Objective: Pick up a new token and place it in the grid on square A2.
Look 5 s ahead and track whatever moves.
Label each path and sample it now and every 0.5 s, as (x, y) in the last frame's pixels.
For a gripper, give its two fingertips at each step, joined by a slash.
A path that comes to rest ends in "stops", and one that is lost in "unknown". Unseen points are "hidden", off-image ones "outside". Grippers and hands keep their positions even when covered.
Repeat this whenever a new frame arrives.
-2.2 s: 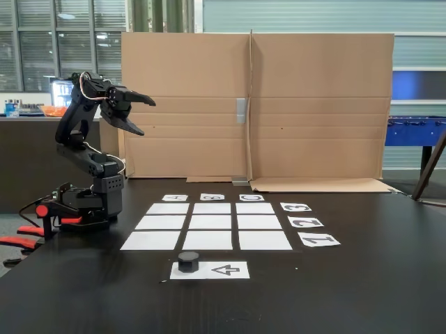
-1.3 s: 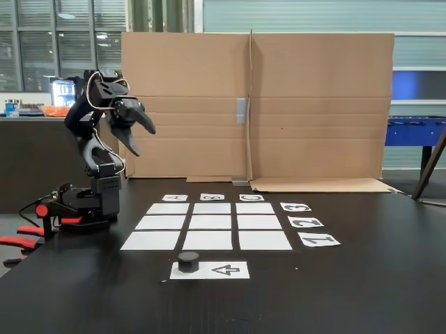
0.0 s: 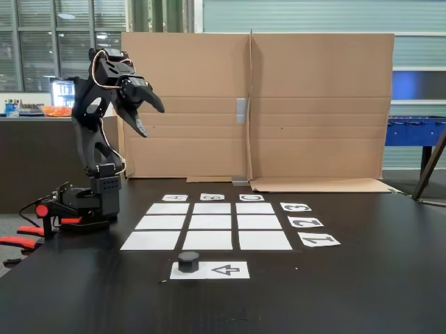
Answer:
black robot gripper: (146, 136)/(163, 112) (148, 148)/(168, 127) (150, 159)/(173, 142) (149, 172)/(175, 161) (143, 187)/(171, 180) (132, 213)/(162, 212) (135, 233)/(169, 235) (147, 240)/(184, 239) (166, 241)/(205, 239) (171, 248)/(210, 246) (173, 254)/(213, 252)

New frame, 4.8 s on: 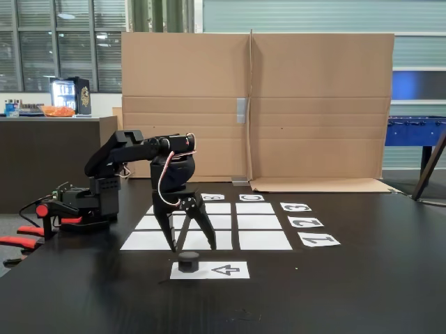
black cylindrical token: (188, 262) (188, 262) (188, 262) (188, 262) (188, 262) (185, 261) (180, 260) (188, 225) (187, 177) (175, 165) (168, 172)
black robot gripper: (174, 252)/(214, 250) (172, 256)/(212, 255) (170, 260)/(209, 259) (169, 264)/(207, 263) (169, 264)/(203, 264) (169, 264)/(198, 264) (169, 264)/(192, 264) (177, 228)/(201, 225) (177, 181)/(200, 176) (166, 170)/(186, 165) (159, 176)/(177, 172)

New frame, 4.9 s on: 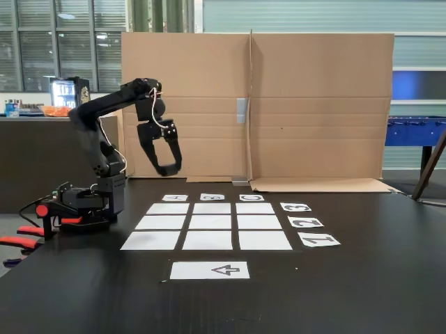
black cylindrical token: (169, 170) (164, 182) (160, 192) (158, 200) (162, 202) (164, 207) (164, 209) (164, 211) (164, 213) stops
black robot gripper: (160, 173)/(178, 169) (156, 186)/(173, 183) (152, 196)/(169, 194) (151, 203)/(167, 200) (155, 206)/(171, 202) (157, 211)/(172, 207) (157, 213)/(172, 209) (157, 215)/(172, 211) (158, 215)/(173, 210) (162, 202)/(180, 196) (166, 189)/(186, 182)

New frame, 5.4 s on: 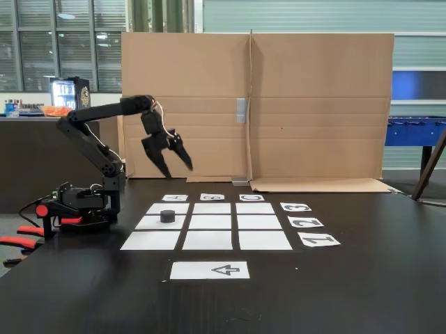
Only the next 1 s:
black robot gripper: (170, 178)/(192, 170) (176, 146)/(195, 132) (175, 121)/(191, 101)

